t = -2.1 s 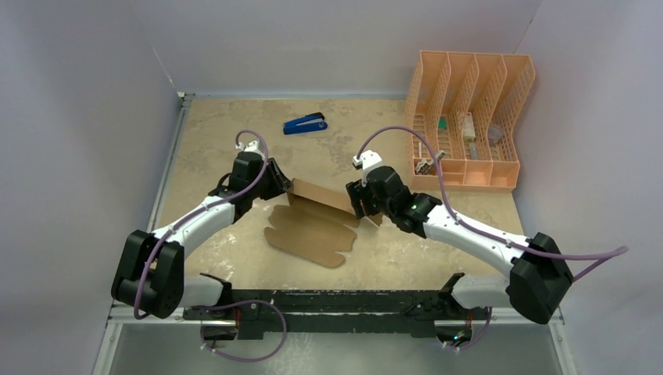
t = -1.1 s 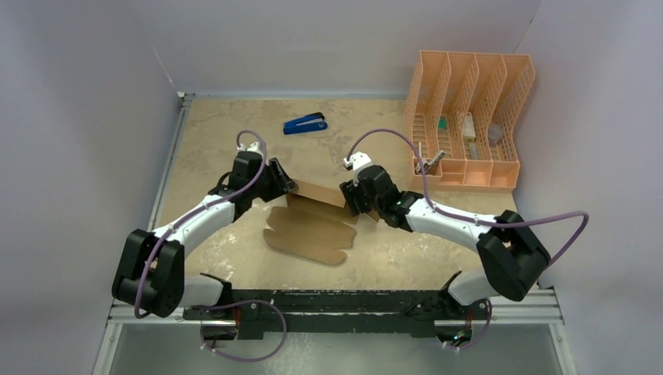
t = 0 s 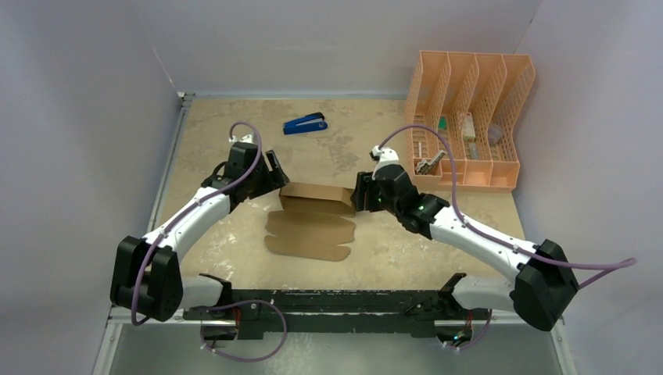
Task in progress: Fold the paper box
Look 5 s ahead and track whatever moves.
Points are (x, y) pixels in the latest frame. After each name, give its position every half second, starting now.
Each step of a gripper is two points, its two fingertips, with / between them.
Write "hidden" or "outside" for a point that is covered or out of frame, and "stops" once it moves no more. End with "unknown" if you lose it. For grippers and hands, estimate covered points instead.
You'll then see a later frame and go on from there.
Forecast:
robot's right gripper: (352, 197)/(368, 194) (350, 207)/(360, 208) (346, 202)/(353, 203) (343, 198)/(347, 198) (353, 208)/(361, 209) (344, 203)/(351, 203) (343, 198)/(343, 198) (336, 198)/(340, 197) (347, 206)/(358, 201) (355, 195)/(370, 183) (351, 191)/(359, 181)

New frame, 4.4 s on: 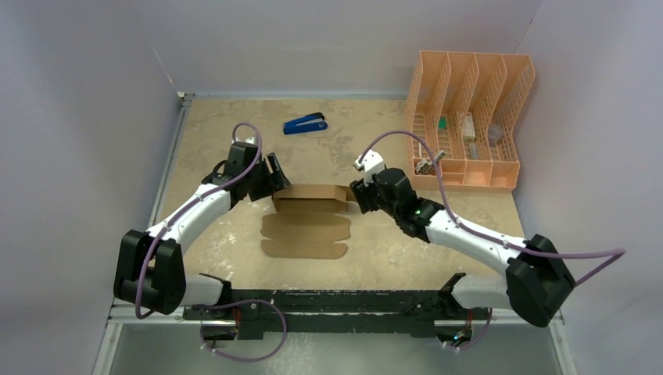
robot's right gripper: (355, 195)/(371, 184) (351, 189)/(360, 178) (347, 191)/(349, 190) (342, 190)/(343, 189) (335, 193)/(343, 190) (333, 209)/(342, 202) (338, 211)/(348, 202) (343, 214)/(344, 214) (335, 187)/(335, 187) (332, 191)/(335, 189) (330, 192)/(337, 188)

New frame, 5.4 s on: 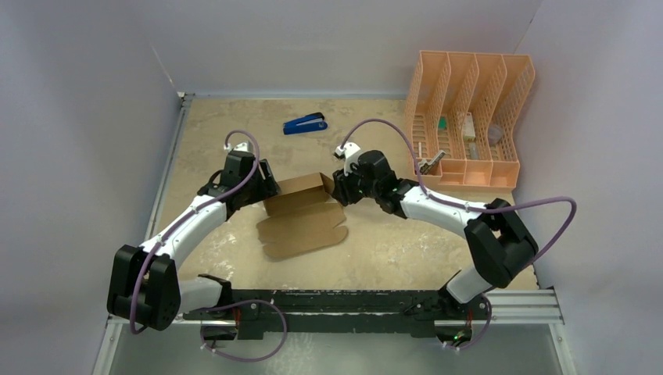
brown cardboard box: (301, 215) (301, 215) (301, 215) (300, 216) (299, 217) (298, 219) (297, 224) (295, 227) (293, 229) (291, 233) (291, 234)
robot's left gripper: (259, 195)/(277, 188) (259, 194)/(278, 188) (260, 195)/(278, 188) (259, 194)/(278, 188) (260, 194)/(279, 188) (263, 195)/(282, 188) (264, 196)/(283, 189) (264, 196)/(283, 190) (264, 196)/(283, 190) (255, 194)/(276, 188) (265, 200)/(285, 199)
robot's right gripper: (332, 194)/(340, 188) (320, 202)/(326, 196) (325, 198)/(333, 188) (352, 178)/(362, 166) (344, 183)/(352, 169) (331, 198)/(337, 182) (336, 211)/(341, 192) (339, 219)/(344, 199) (333, 214)/(338, 194) (334, 210)/(343, 191) (338, 203)/(355, 187)

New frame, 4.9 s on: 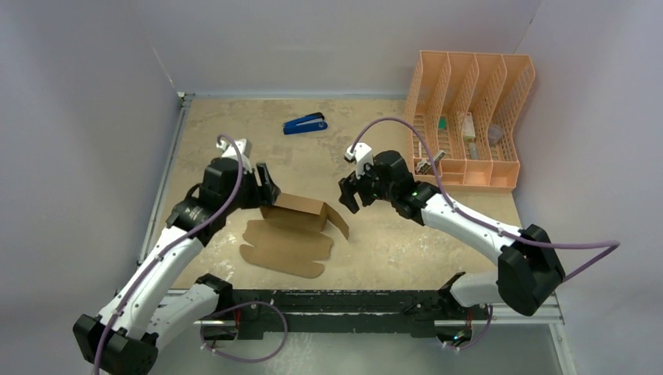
brown cardboard box: (291, 234) (291, 234) (300, 227) (295, 210) (292, 197) (296, 204) (283, 201) (271, 196) stops
robot's left gripper: (258, 192)/(279, 190) (283, 224)/(300, 223) (293, 218)/(310, 217) (311, 217)/(327, 216) (316, 216)/(326, 216) (326, 216)/(330, 215) (323, 218)/(329, 217) (273, 184)/(291, 177) (230, 158)/(254, 148) (250, 161)/(266, 154) (256, 168)/(266, 163)
robot's right gripper: (340, 199)/(357, 183) (335, 223)/(350, 214) (347, 206)/(347, 206) (343, 184)/(343, 184) (338, 187)/(338, 187) (331, 186)/(331, 186) (320, 194)/(320, 194) (321, 195)/(321, 195) (322, 194)/(322, 194) (321, 193)/(321, 193) (319, 187)/(319, 187)

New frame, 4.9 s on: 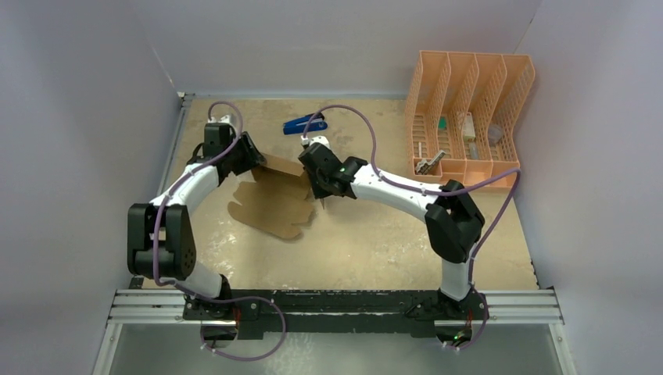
brown cardboard box: (272, 195) (272, 195) (271, 195) (272, 195) (279, 198) (291, 203) (296, 207) (294, 210) (295, 208) stops
robot's left gripper: (255, 165)/(265, 160) (270, 179)/(278, 174) (269, 185)/(282, 178) (237, 147)/(255, 136) (245, 168)/(256, 161) (250, 179)/(257, 174) (255, 185)/(262, 181) stops
robot's right gripper: (320, 189)/(320, 189) (323, 188)/(323, 188) (326, 189)/(326, 189) (327, 187)/(327, 187) (328, 186)/(328, 186) (327, 182)/(327, 182) (323, 187)/(323, 187) (320, 199)/(326, 197) (313, 193)/(322, 187) (306, 198)/(314, 190) (319, 187)/(328, 176)

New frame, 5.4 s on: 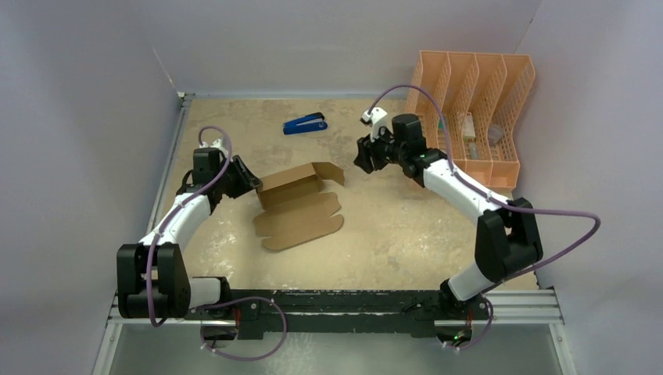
brown cardboard box: (297, 205) (297, 205) (297, 205) (298, 204) (301, 202) (304, 200) (288, 195) (274, 190) (271, 190) (271, 202) (271, 220)
robot's left gripper: (253, 186)/(260, 182) (253, 186)/(260, 181) (253, 185)/(260, 181) (254, 185)/(262, 181) (256, 186)/(263, 182) (260, 187)/(267, 183) (253, 180)/(268, 174) (247, 148)/(265, 143) (245, 151)/(264, 147) (256, 167)/(273, 164) (258, 171)/(275, 167)
robot's right gripper: (354, 162)/(363, 154) (344, 164)/(351, 156) (327, 184)/(331, 175) (318, 187)/(322, 177) (314, 183)/(319, 175) (313, 176)/(316, 170) (309, 177)/(313, 170) (307, 179)/(311, 172) (307, 180)/(311, 171) (300, 179)/(304, 169) (298, 189)/(302, 178)

